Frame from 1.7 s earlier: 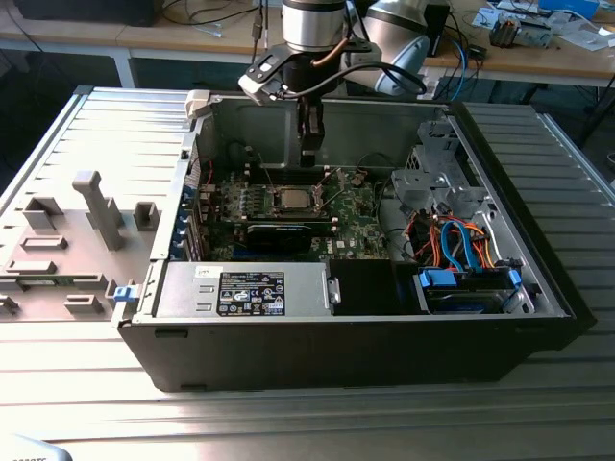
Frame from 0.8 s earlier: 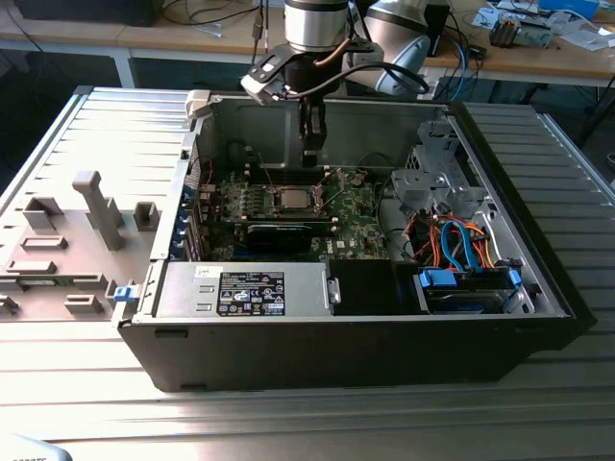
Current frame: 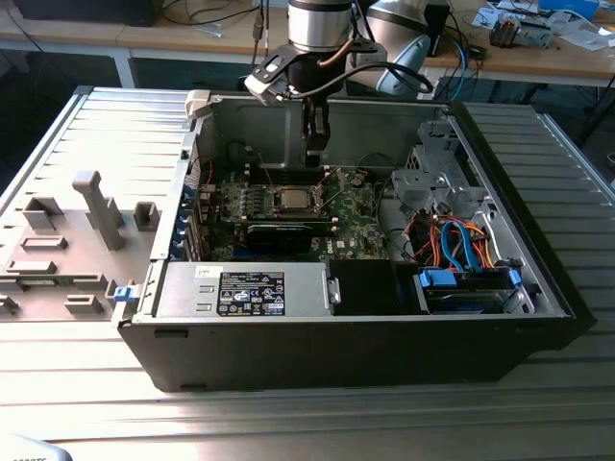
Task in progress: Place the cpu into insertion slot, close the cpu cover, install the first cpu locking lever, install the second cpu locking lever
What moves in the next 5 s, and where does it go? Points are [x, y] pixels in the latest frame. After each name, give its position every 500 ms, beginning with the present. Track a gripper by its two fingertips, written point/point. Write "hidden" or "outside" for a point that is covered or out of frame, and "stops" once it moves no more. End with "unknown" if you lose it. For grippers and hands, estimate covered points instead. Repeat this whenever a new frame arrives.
gripper: [312, 166]/[312, 166] [313, 166]/[313, 166] [314, 166]/[314, 166] [314, 166]/[314, 166] [315, 166]/[315, 166] [317, 166]/[317, 166] [318, 167]/[318, 166] [320, 167]/[319, 166] [325, 167]/[325, 167] stops

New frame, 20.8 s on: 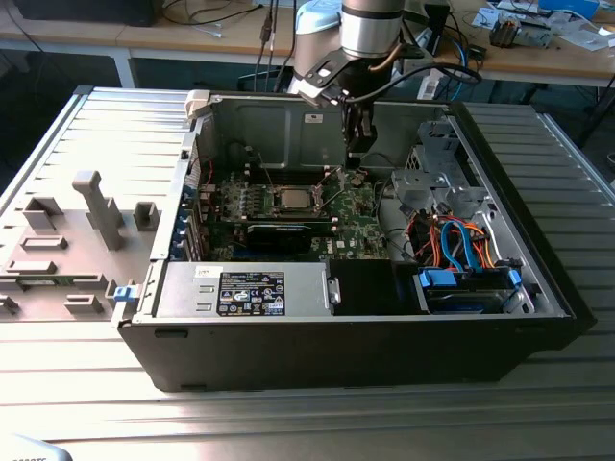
gripper: [350, 167]/[350, 167] [350, 170]/[350, 169] [353, 172]/[353, 172] [353, 175]/[353, 175] [352, 178]/[352, 178] [348, 178]/[348, 178] [345, 178]/[345, 178] [342, 178]/[342, 178] stops

